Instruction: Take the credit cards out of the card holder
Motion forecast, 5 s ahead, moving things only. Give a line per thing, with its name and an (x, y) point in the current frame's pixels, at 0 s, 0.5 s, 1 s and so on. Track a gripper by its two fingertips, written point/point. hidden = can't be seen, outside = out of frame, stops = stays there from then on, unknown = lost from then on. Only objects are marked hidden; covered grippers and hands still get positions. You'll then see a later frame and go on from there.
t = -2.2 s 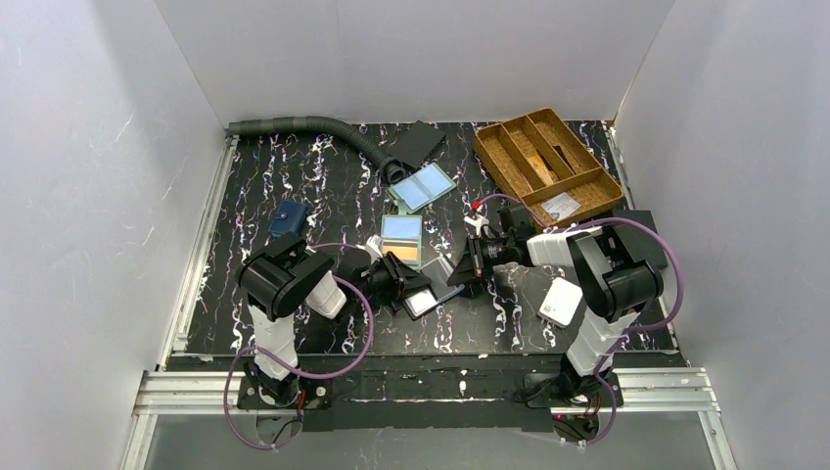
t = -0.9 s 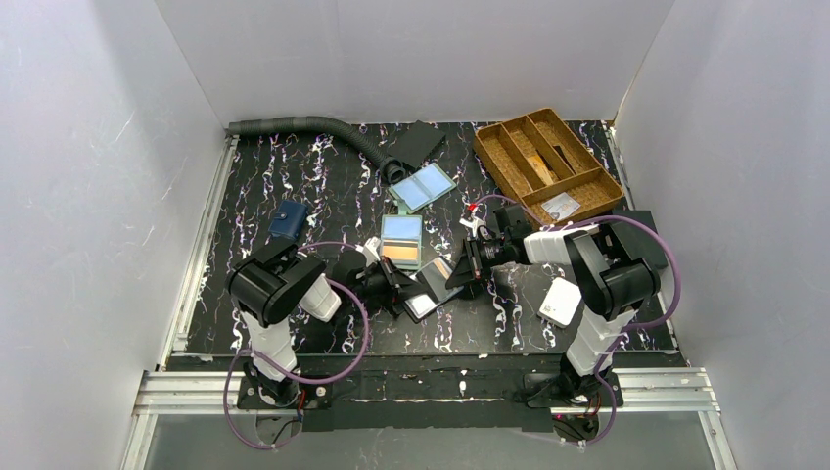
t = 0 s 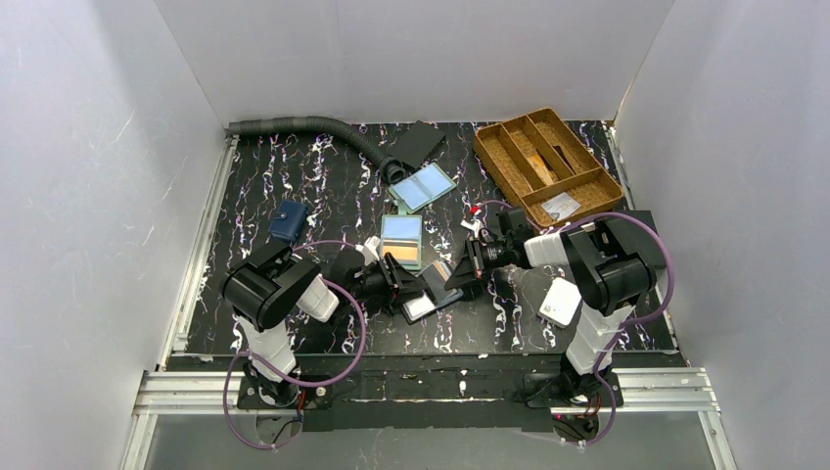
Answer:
black credit card: (434, 282) (435, 279) (433, 279) (424, 287) (418, 292) (419, 287) (429, 284) (442, 284) (448, 285) (459, 278) (474, 262)
left gripper: (425, 283)/(423, 288) (425, 280)/(423, 285) (423, 280)/(421, 285) (417, 288)/(416, 292) (411, 294)/(410, 298) (413, 286)/(411, 290) (422, 281)/(420, 285) (434, 281)/(433, 285) (432, 279)/(427, 286) (418, 273)/(405, 287) (422, 268)/(411, 290)
right gripper: (444, 286)/(449, 290) (444, 283)/(449, 287) (444, 283)/(449, 287) (444, 287)/(449, 291) (447, 285)/(452, 289) (455, 283)/(463, 286) (456, 280)/(465, 288) (452, 279)/(457, 289) (454, 281)/(458, 286) (466, 275)/(470, 279) (482, 259)/(484, 263)

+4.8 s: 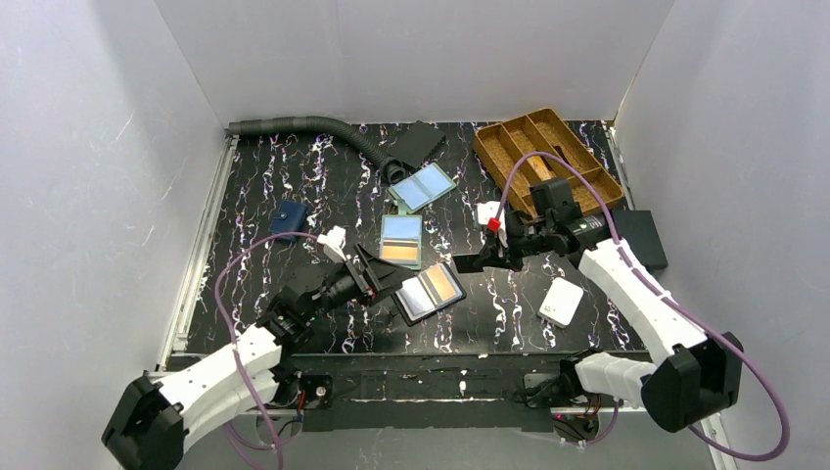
black credit card: (469, 262) (479, 261) (485, 264) (492, 266) (492, 267) (479, 272) (448, 286) (441, 299) (446, 298) (450, 297) (454, 274)
left gripper: (416, 273)/(402, 288) (429, 263)/(421, 292) (441, 256)/(434, 292) (458, 255)/(452, 288) (474, 259)/(471, 277) (473, 270)/(471, 273) (443, 282)/(440, 286) (436, 297)/(433, 301) (440, 298)/(437, 302) (444, 294)/(438, 302) (436, 289)/(411, 314)
right gripper: (476, 260)/(479, 264) (488, 258)/(490, 262) (492, 262)/(494, 266) (496, 263)/(497, 268) (496, 265)/(498, 271) (492, 262)/(496, 277) (485, 253)/(490, 293) (472, 254)/(476, 289) (459, 275)/(463, 299) (458, 285)/(462, 294) (467, 266)/(471, 271)

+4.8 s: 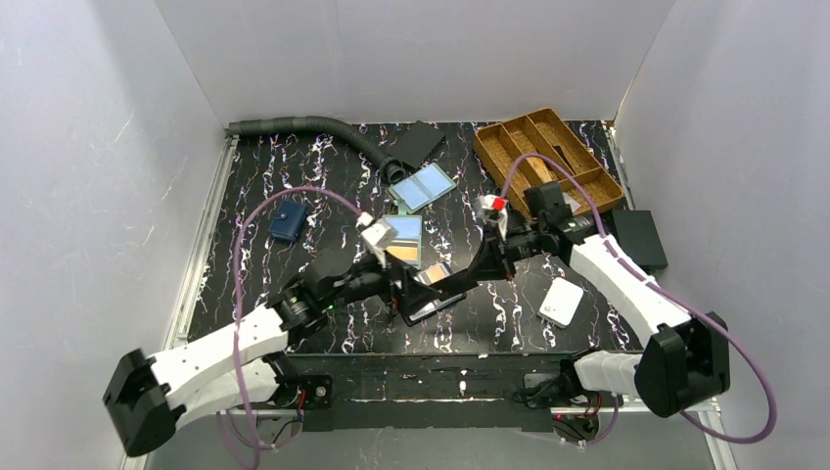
black credit card: (454, 283) (456, 255) (456, 241) (456, 242) (456, 243) (455, 246) (453, 262) (454, 275) (457, 277) (513, 212) (569, 141)
left gripper: (436, 293)/(411, 318) (436, 281)/(410, 305) (440, 266)/(415, 288) (446, 253)/(425, 271) (447, 247)/(435, 259) (444, 249)/(440, 254) (442, 262)/(440, 266) (444, 272)/(441, 276) (449, 273)/(446, 277) (423, 259)/(413, 266) (392, 243)/(375, 253)
right gripper: (467, 274)/(471, 279) (468, 250)/(471, 254) (468, 238)/(470, 241) (467, 238)/(469, 242) (467, 238)/(469, 243) (467, 242)/(471, 247) (473, 239)/(473, 257) (474, 247)/(472, 273) (463, 274)/(467, 288) (516, 216)/(521, 223) (572, 143)/(575, 149)

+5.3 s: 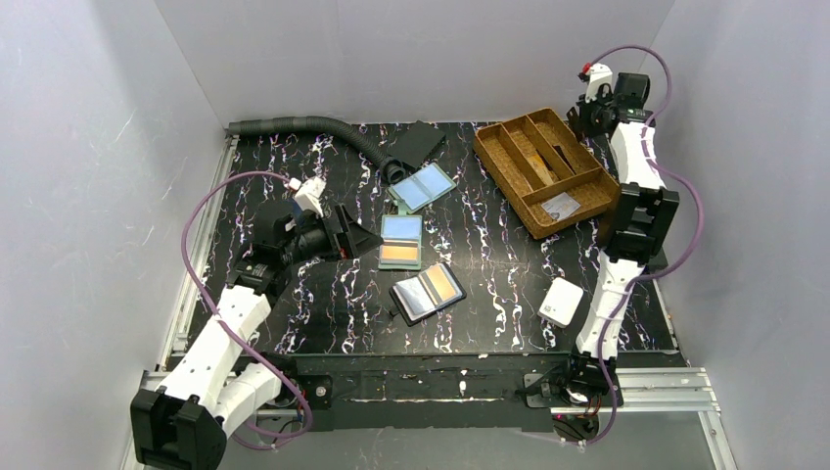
black credit card: (575, 123) (565, 142) (564, 152) stops
left gripper: (384, 240)/(366, 251) (381, 244)/(363, 254) (382, 245)/(364, 254) (381, 241)/(364, 252) (385, 248)/(364, 261) (404, 272)/(386, 284) (417, 285)/(399, 298) (426, 292)/(406, 306) (436, 300)/(413, 316) (444, 301)/(420, 317) (448, 296)/(427, 311)
right gripper: (576, 122)/(578, 129) (566, 138)/(570, 146) (564, 141)/(570, 154) (572, 134)/(579, 152) (550, 173)/(568, 186) (530, 206)/(554, 219) (518, 227)/(544, 240) (513, 236)/(540, 249) (513, 240)/(540, 253) stops

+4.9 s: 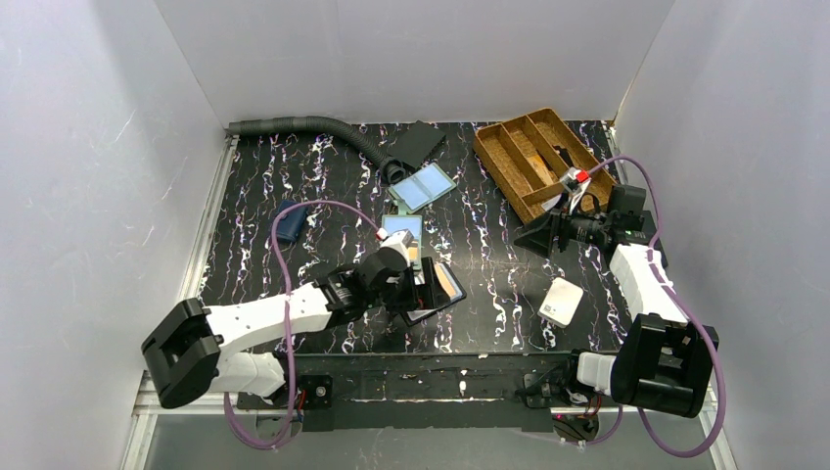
orange credit card: (441, 282) (441, 282) (441, 282) (441, 282) (441, 282) (439, 282) (436, 281) (431, 281) (428, 283) (423, 289) (418, 295)
left gripper: (449, 297)/(427, 312) (445, 285)/(432, 302) (442, 284)/(430, 298) (437, 284)/(425, 296) (436, 284)/(425, 296) (440, 285)/(427, 296) (444, 285)/(428, 294) (445, 284)/(428, 292) (439, 285)/(426, 293) (429, 289)/(421, 296) (420, 294)/(414, 300)
right gripper: (514, 240)/(541, 253) (477, 255)/(494, 262) (455, 269)/(465, 273) (453, 276)/(459, 281) (453, 277)/(459, 283) (452, 279)/(458, 284) (451, 280)/(457, 284) (450, 280)/(456, 284) (448, 281)/(455, 285) stops

